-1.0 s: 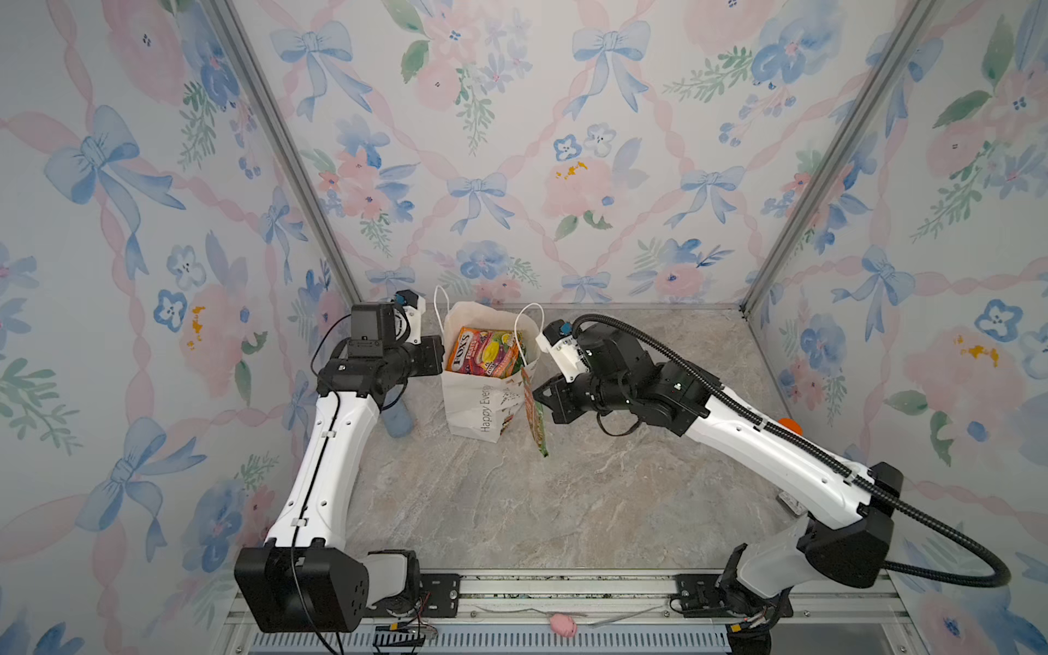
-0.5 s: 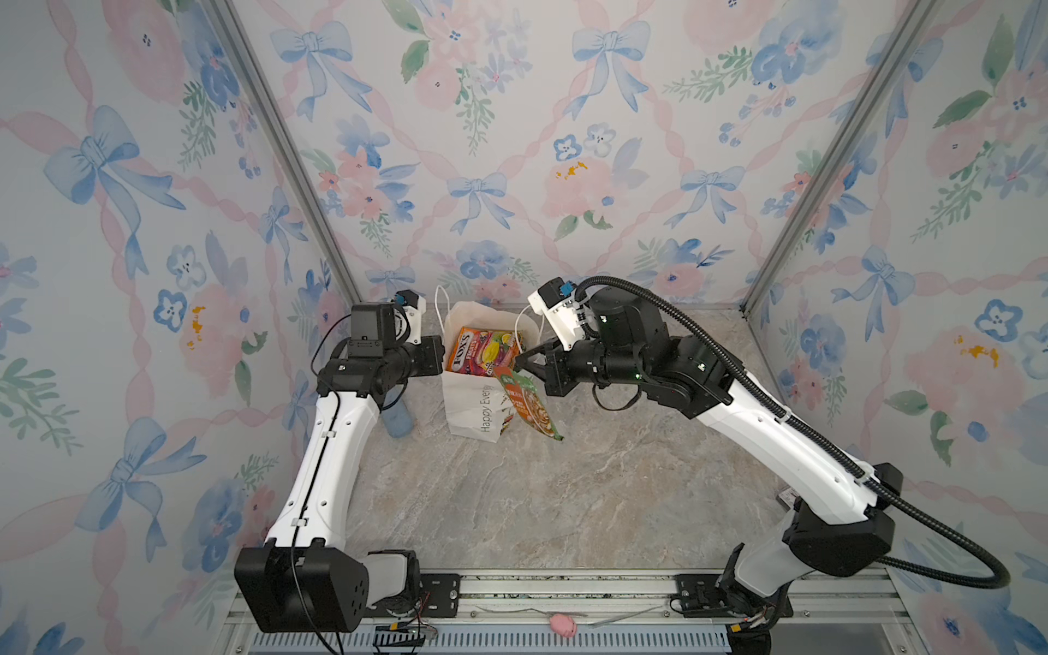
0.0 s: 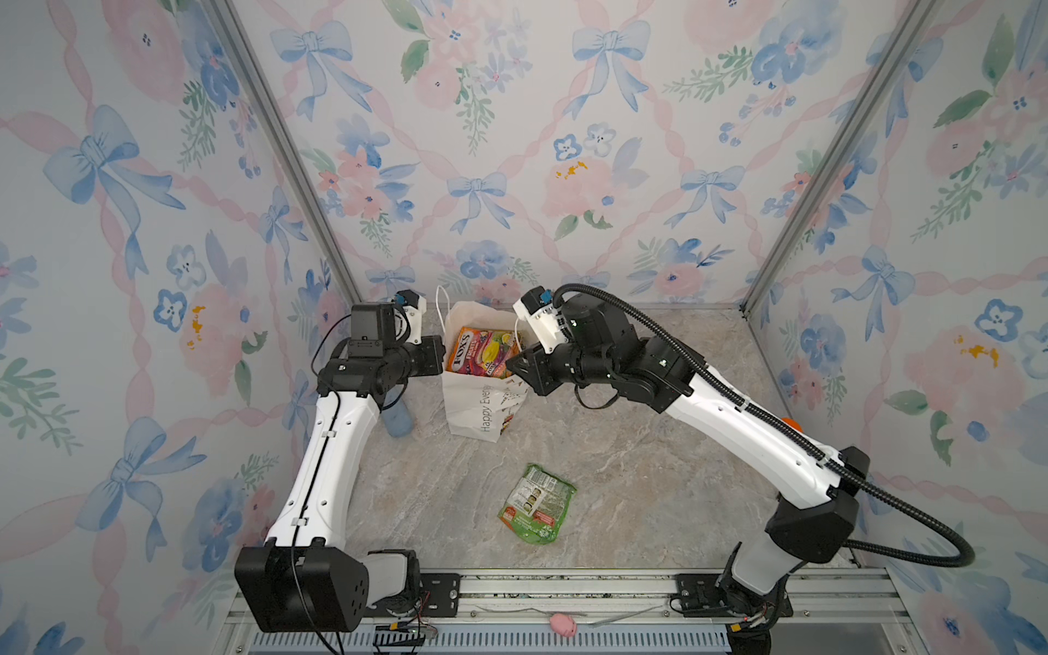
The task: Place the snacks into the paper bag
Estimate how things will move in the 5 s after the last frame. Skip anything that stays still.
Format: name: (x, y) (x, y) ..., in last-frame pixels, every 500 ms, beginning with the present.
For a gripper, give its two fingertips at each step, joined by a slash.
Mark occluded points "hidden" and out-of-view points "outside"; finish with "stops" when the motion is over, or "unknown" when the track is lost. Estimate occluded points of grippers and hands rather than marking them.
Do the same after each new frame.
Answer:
green snack packet: (537, 503) (537, 503) (537, 503) (537, 499) (541, 492) (531, 451) (496, 405) (470, 364) (465, 341) (479, 345) (487, 350)
robot's right gripper: (508, 363)/(514, 359) (556, 467)/(577, 455) (544, 482)/(566, 467) (544, 489)/(560, 476) (549, 478)/(551, 477) (546, 433)/(548, 431) (530, 381)/(532, 380) (475, 347)/(477, 346) (481, 319)/(483, 317) (496, 320)/(498, 318) (484, 338)/(503, 319)

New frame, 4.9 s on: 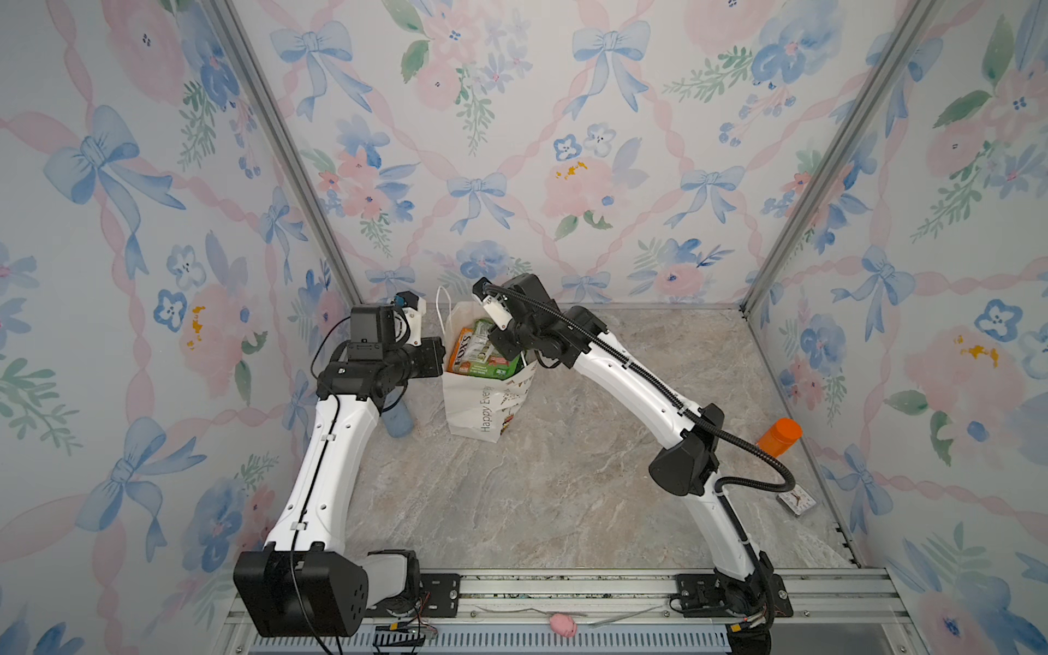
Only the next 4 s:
robot's left gripper: (445, 350)/(445, 350) (445, 350)/(445, 350) (435, 346)/(451, 344) (417, 345)/(457, 341) (383, 385)/(423, 372) (366, 431)/(405, 410) (378, 423)/(418, 411) (389, 408)/(428, 400) (397, 404)/(436, 399)
robot's right gripper: (491, 332)/(502, 322) (473, 328)/(501, 304) (477, 322)/(511, 292) (509, 334)/(544, 306) (640, 377)/(684, 371) (674, 405)/(717, 405) (682, 398)/(724, 402) stops

